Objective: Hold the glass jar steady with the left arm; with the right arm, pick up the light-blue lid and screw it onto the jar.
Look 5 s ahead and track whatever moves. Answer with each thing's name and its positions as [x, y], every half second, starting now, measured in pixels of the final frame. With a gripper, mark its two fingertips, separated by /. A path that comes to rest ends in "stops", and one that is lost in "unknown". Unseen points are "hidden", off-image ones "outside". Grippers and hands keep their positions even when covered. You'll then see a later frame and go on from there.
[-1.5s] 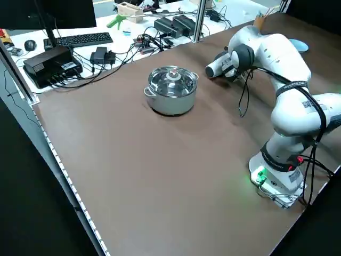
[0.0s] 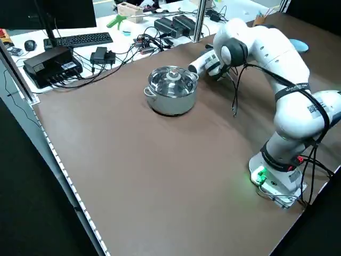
black robot gripper: [220, 79]/[229, 74] [218, 69]/[228, 64] [216, 59]/[226, 54] [215, 51]/[225, 46] [213, 43]/[224, 38] [211, 37]/[222, 32] [210, 38]/[220, 32] [207, 44]/[217, 36] [195, 44]/[208, 38] [190, 26]/[204, 22] [187, 17]/[202, 14]

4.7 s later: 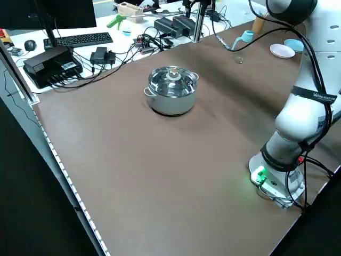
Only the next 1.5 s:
black robot gripper: [188, 18]/[202, 15] [186, 16]/[201, 13] [184, 14]/[199, 11] [182, 12]/[198, 9]

